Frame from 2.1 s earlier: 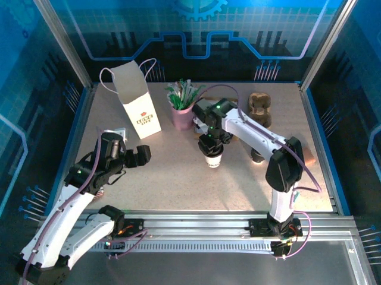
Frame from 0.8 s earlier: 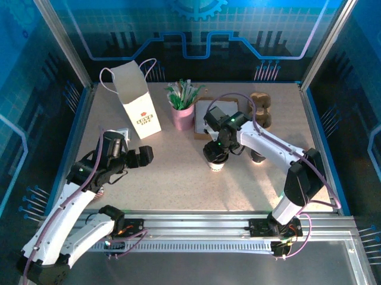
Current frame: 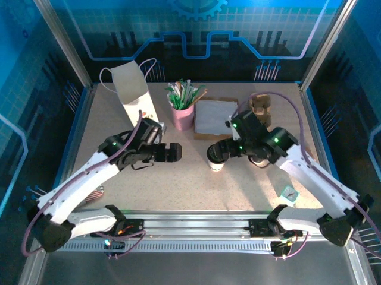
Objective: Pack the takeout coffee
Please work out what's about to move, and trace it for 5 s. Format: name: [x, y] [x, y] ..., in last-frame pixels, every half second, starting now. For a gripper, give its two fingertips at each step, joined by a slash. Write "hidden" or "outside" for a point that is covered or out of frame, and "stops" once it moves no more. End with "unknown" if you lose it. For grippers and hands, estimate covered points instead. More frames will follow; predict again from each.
robot's left gripper: [156, 152]/[178, 153] [181, 149]/[202, 151] [190, 150]/[211, 152] [191, 151]/[212, 154] [192, 152]/[212, 154] [194, 152]/[214, 155] [195, 152]/[216, 155] stops
robot's right gripper: [219, 149]/[237, 144] [224, 167]/[240, 170] [224, 165]/[237, 172] [223, 163]/[235, 172] [224, 162]/[233, 172] [226, 163]/[233, 173] [227, 162]/[234, 173] [226, 160]/[233, 171] stops

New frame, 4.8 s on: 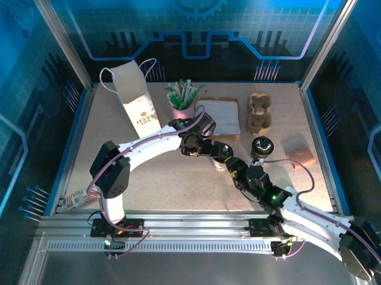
white coffee cup with black lid: [222, 156] [222, 156] [222, 156] [221, 155] [219, 153] [217, 154] [213, 153] stops
robot's left gripper: [197, 153]/[217, 155] [198, 154]/[218, 155] [199, 154]/[218, 155] [199, 154]/[219, 155] [199, 154]/[219, 155] [198, 155]/[217, 155] [192, 152]/[212, 151] [192, 150]/[212, 149] [177, 154]/[195, 149] [183, 156]/[199, 150] [184, 159]/[200, 152]
robot's right gripper: [227, 160]/[231, 170] [227, 161]/[231, 171] [227, 159]/[232, 171] [228, 159]/[233, 170] [228, 153]/[236, 164] [224, 138]/[234, 147] [220, 137]/[231, 144] [219, 140]/[232, 145] [206, 142]/[220, 142] [211, 142]/[222, 140] [212, 144]/[220, 142]

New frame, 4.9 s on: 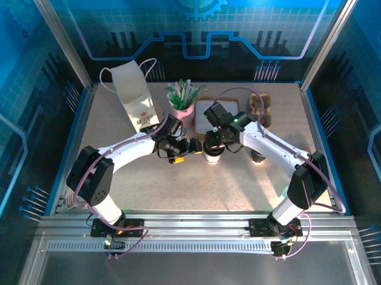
robot's left gripper: [184, 159]/[200, 152] [186, 156]/[202, 149] [188, 153]/[202, 147] [190, 153]/[201, 147] [193, 153]/[202, 148] [186, 147]/[201, 138] [179, 132]/[195, 123] [166, 133]/[183, 125] [154, 138]/[173, 132] [150, 142]/[170, 137] [149, 142]/[169, 138]
robot's right gripper: [211, 143]/[221, 141] [212, 145]/[218, 144] [212, 145]/[215, 144] [212, 144]/[214, 144] [212, 145]/[214, 144] [211, 144]/[213, 143] [207, 144]/[215, 142] [203, 142]/[219, 137] [203, 148]/[220, 142] [204, 148]/[218, 142] [208, 145]/[220, 140]

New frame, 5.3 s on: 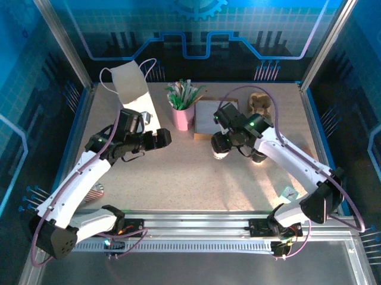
white coffee cup with black lid: [221, 147] [243, 159] [256, 172] stops
robot's left gripper: [149, 142]/[169, 138] [150, 143]/[170, 139] [153, 144]/[172, 140] [153, 146]/[172, 142] [154, 146]/[173, 141] [154, 147]/[173, 142] [154, 147]/[173, 142] [147, 131]/[167, 128] [139, 136]/[160, 134] [135, 134]/[157, 132] [133, 134]/[155, 131]
robot's right gripper: [218, 145]/[231, 140] [242, 159]/[255, 155] [252, 169]/[267, 167] [251, 171]/[266, 169] [251, 172]/[267, 173] [251, 171]/[268, 172] [250, 170]/[270, 172] [258, 134]/[277, 137] [253, 114]/[268, 116] [251, 108]/[264, 108] [254, 110]/[265, 110]

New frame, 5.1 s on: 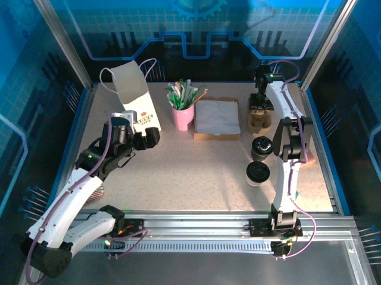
brown pulp cup carrier: [260, 110] [260, 110] [260, 110] [260, 110] [259, 110] [260, 107] [259, 106] [260, 106] [261, 105] [260, 95] [242, 96]
robot's left gripper: [133, 134]/[155, 131] [133, 134]/[155, 131] [133, 134]/[155, 131] [133, 134]/[155, 131] [133, 134]/[155, 131] [133, 134]/[155, 131] [139, 136]/[160, 134] [161, 133]/[181, 132] [191, 133]/[211, 131] [185, 125]/[206, 125] [126, 105]/[145, 95]
robot's right gripper: [254, 110]/[265, 110] [254, 111]/[263, 111] [255, 111]/[265, 111] [254, 112]/[263, 113] [256, 112]/[262, 112] [258, 108]/[262, 109] [256, 106]/[262, 107] [256, 106]/[263, 107] [258, 106]/[264, 107] [259, 99]/[265, 100] [238, 94]/[245, 93]

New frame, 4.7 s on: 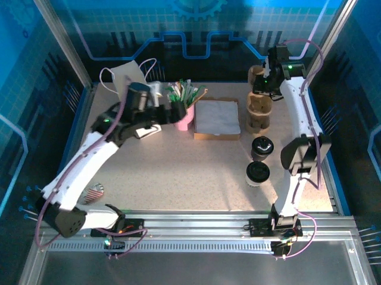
brown pulp cup carrier: [260, 90] [234, 104] [221, 130] [214, 142] [213, 143] [213, 146] [214, 147] [214, 148] [211, 148] [212, 145] [207, 140]
white paper bag: [136, 100] [136, 100] [136, 100] [136, 100] [136, 100] [137, 100] [139, 100] [153, 114] [163, 134] [170, 148] [186, 153]
robot's left gripper: [164, 113]/[184, 110] [113, 105]/[130, 91] [101, 100]/[115, 85] [101, 98]/[113, 86] [112, 96]/[121, 88] [118, 95]/[123, 90] [123, 97]/[123, 97] [134, 112]/[134, 112] [143, 135]/[144, 135] [152, 149]/[152, 149] [169, 155]/[169, 155]
robot's right gripper: [256, 91]/[263, 93] [230, 108]/[237, 107] [216, 138]/[223, 136] [212, 144]/[218, 141] [211, 145]/[217, 142] [211, 148]/[217, 145] [211, 149]/[218, 147] [212, 150]/[218, 147] [210, 151]/[216, 147] [211, 150]/[217, 145] [206, 144]/[213, 140]

